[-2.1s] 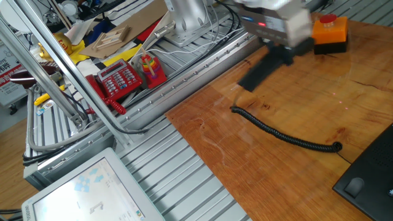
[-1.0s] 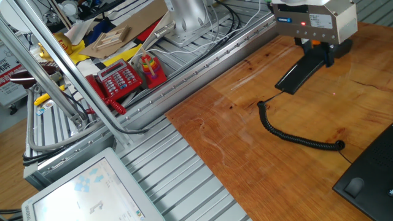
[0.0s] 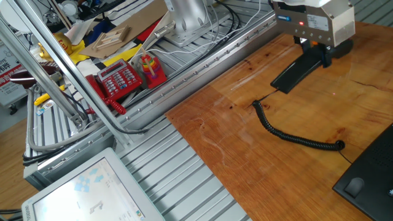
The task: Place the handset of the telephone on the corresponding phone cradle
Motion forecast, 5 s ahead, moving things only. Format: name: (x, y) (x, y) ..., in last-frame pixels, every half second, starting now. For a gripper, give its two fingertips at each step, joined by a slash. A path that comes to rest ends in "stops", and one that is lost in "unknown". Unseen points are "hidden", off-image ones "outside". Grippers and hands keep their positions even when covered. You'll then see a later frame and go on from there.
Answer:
black telephone handset: (311, 61) (338, 66) (370, 72) (390, 76) (380, 75) (375, 75) (371, 76) (366, 76) (356, 88) (366, 94) (392, 109)
robot gripper: (306, 55)/(327, 67) (333, 59)/(356, 72) (366, 65)/(384, 79) (387, 69)/(392, 83) (376, 68)/(392, 82) (371, 68)/(392, 82) (365, 69)/(390, 83) (359, 69)/(389, 84) (349, 80)/(378, 96) (361, 87)/(385, 104) (392, 100)/(392, 118)

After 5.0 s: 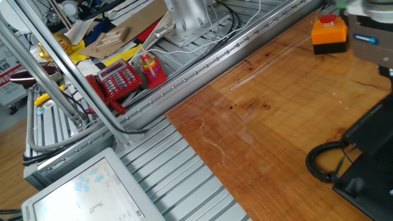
black telephone handset: (392, 109) (388, 125) (386, 128) (379, 130) (373, 137) (373, 138) (378, 135) (383, 134) (376, 132) (376, 130) (375, 129)
robot gripper: (392, 100)/(392, 118) (384, 115)/(392, 134) (381, 120)/(392, 139) (374, 122)/(392, 141) (367, 129)/(392, 149) (367, 130)/(392, 150) (372, 128)/(392, 147) (376, 126)/(392, 145) (370, 123)/(392, 143) (371, 121)/(392, 141) (371, 119)/(392, 139)

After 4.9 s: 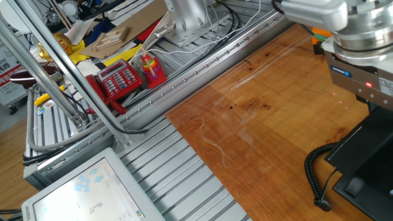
black telephone handset: (376, 128) (374, 130) (379, 133) (379, 134) (378, 135) stops
robot gripper: (372, 119)/(392, 139) (370, 120)/(392, 140) (374, 124)/(392, 144) (374, 125)/(392, 145) (371, 126)/(392, 146) stops

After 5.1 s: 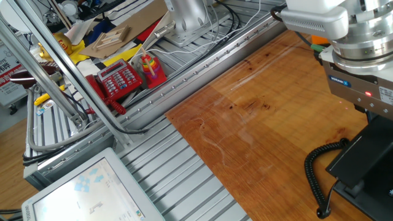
black telephone handset: (376, 138) (377, 140) (379, 142) (379, 144) (376, 144) (376, 143) (376, 147) (378, 161) stops
robot gripper: (370, 128)/(392, 148) (370, 130)/(392, 149) (371, 131)/(392, 150) (373, 133)/(392, 152) (370, 133)/(392, 153) (369, 133)/(392, 153) (369, 133)/(392, 153) (368, 133)/(392, 154) (365, 130)/(392, 151) (368, 123)/(392, 140) (361, 118)/(382, 131)

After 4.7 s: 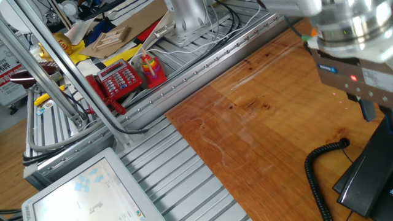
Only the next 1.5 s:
robot gripper: (369, 120)/(392, 136) (356, 117)/(374, 128) (342, 113)/(355, 121) (329, 110)/(336, 113)

